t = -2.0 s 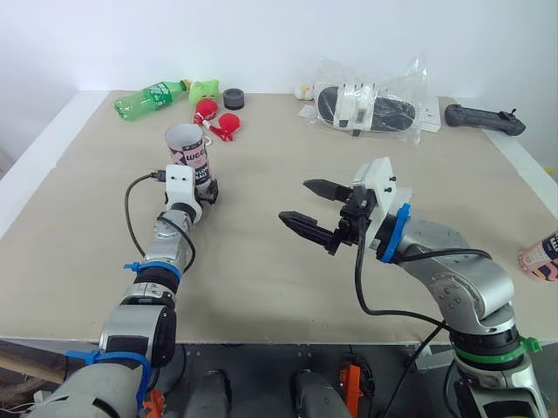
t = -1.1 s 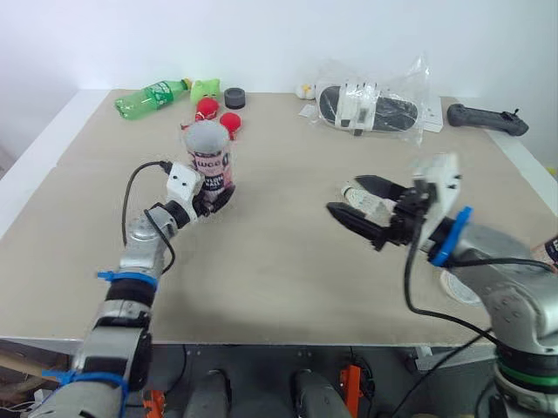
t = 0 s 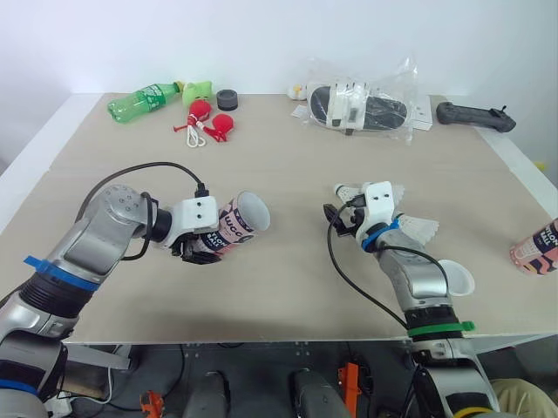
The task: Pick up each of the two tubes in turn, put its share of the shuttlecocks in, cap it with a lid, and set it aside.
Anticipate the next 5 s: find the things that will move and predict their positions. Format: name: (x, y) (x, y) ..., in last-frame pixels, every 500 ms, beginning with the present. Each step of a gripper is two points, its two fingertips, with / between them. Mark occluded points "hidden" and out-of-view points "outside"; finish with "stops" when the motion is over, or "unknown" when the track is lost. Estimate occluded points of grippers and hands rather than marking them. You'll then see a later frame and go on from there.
white shuttlecock: (421, 231) (421, 231) (421, 231) (421, 231) (421, 231) (421, 231) (421, 231) (420, 231) (405, 228) (344, 217) (282, 206)
left gripper: (212, 233)/(221, 259) (212, 233)/(221, 259) (213, 233)/(223, 259) (215, 233)/(225, 259) (216, 233)/(227, 259) (220, 231)/(230, 258) stops
right gripper: (323, 205)/(357, 196) (326, 202)/(342, 193) (314, 204)/(324, 187) (293, 211)/(306, 180) (272, 218)/(287, 172) (353, 245)/(381, 219) (396, 254)/(431, 240) (389, 236)/(416, 226) (384, 225)/(393, 217) (327, 221)/(333, 212) (270, 218)/(274, 206)

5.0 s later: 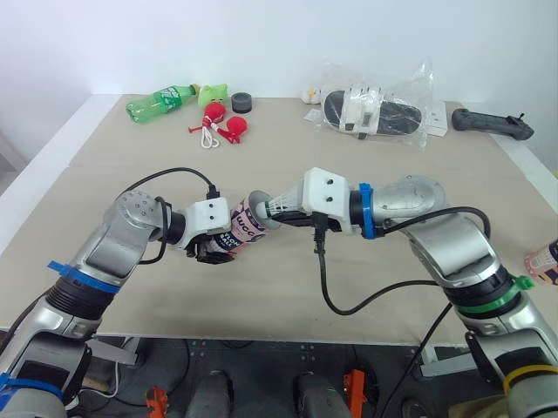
white shuttlecock: hidden hidden hidden (393, 199) (365, 194) (336, 194) (307, 201) (277, 207) (260, 211) hidden (267, 210)
right gripper: (270, 218)/(274, 206) (301, 215)/(314, 201) (332, 211)/(355, 196) (364, 208)/(395, 191) (346, 203)/(362, 191) (324, 202)/(331, 194) (298, 208)/(303, 201) (272, 214)/(275, 208) (251, 220)/(253, 215) (245, 223)/(246, 218) (272, 208)/(272, 204)

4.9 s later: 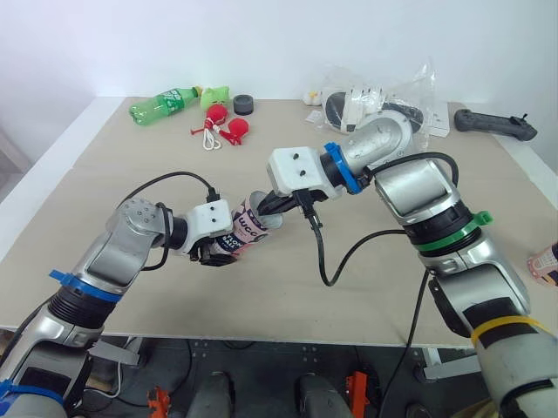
pink shuttlecock tube: (244, 226) (273, 219) (306, 213) (305, 221) (299, 224) (284, 216) (278, 219) (279, 219) (289, 212) (299, 217) (310, 225)
white shuttlecock: (262, 212) (285, 202) (308, 191) (307, 200) (305, 206) (298, 203) hidden (296, 206) (303, 197) (310, 200) (316, 207)
left gripper: (227, 233)/(237, 259) (257, 232)/(271, 257) (300, 226)/(323, 246) (298, 231)/(322, 252) (290, 233)/(311, 255) (266, 226)/(278, 249) (256, 227)/(267, 252) (257, 227)/(267, 252) (268, 222)/(280, 245) (282, 226)/(298, 249) (298, 233)/(318, 255)
right gripper: (257, 212)/(257, 207) (333, 196)/(333, 192) (403, 238)/(403, 217) (407, 233)/(409, 199) (395, 220)/(397, 184) (325, 198)/(325, 191) (280, 218)/(280, 213) (283, 204)/(283, 199) (335, 189)/(334, 185) (383, 218)/(382, 204) (427, 258)/(425, 231)

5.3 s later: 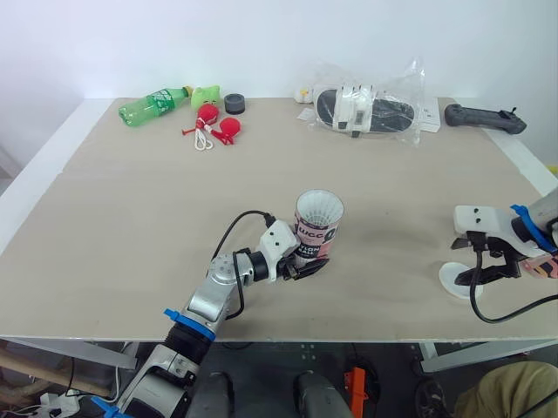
pink shuttlecock tube: (316, 230) (316, 230) (315, 228) (323, 232) stops
white round plastic lid: (460, 281) (459, 282) (407, 219) (329, 184) (332, 202) (337, 198) (337, 203) (334, 204) stops
right gripper: (454, 282)/(451, 247) (447, 270)/(448, 266) (400, 201)/(401, 198) (318, 166)/(317, 160) (319, 186)/(317, 180) (324, 181)/(322, 176) (323, 188)/(322, 183) (321, 189)/(319, 184) (322, 191)/(320, 185) (328, 199)/(318, 181) (332, 199)/(318, 176)

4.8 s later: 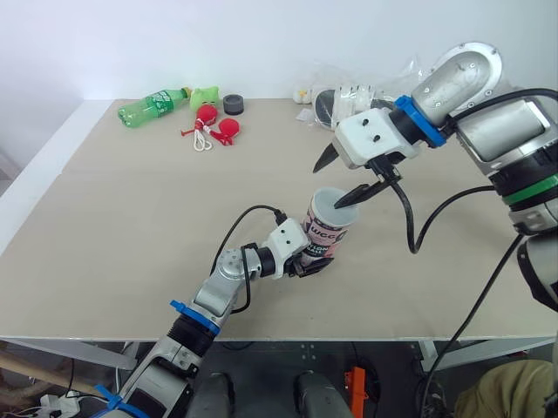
pink shuttlecock tube: (327, 231) (327, 231) (326, 231) (325, 231) (317, 228) (311, 225) (304, 223) (298, 212) (313, 200) (427, 196) (509, 214)
white round plastic lid: (335, 207) (335, 207) (333, 207) (332, 208) (323, 203) (316, 199) (308, 196) (302, 184) (318, 174) (441, 169) (536, 187)
left gripper: (313, 238)/(335, 258) (313, 238)/(335, 258) (313, 238)/(335, 258) (313, 238)/(335, 258) (308, 236)/(331, 256) (289, 234)/(308, 261) (248, 218)/(263, 249) (244, 211)/(258, 246) (248, 202)/(266, 234) (297, 190)/(315, 223) (335, 183)/(352, 218)
right gripper: (334, 206)/(313, 172) (328, 195)/(322, 185) (323, 208)/(321, 204) (327, 201)/(325, 196) (349, 201)/(350, 187) (326, 248)/(344, 222) (292, 254)/(318, 230) (281, 241)/(308, 220) (294, 229)/(320, 214) (394, 219)/(422, 215) (467, 229)/(496, 230)

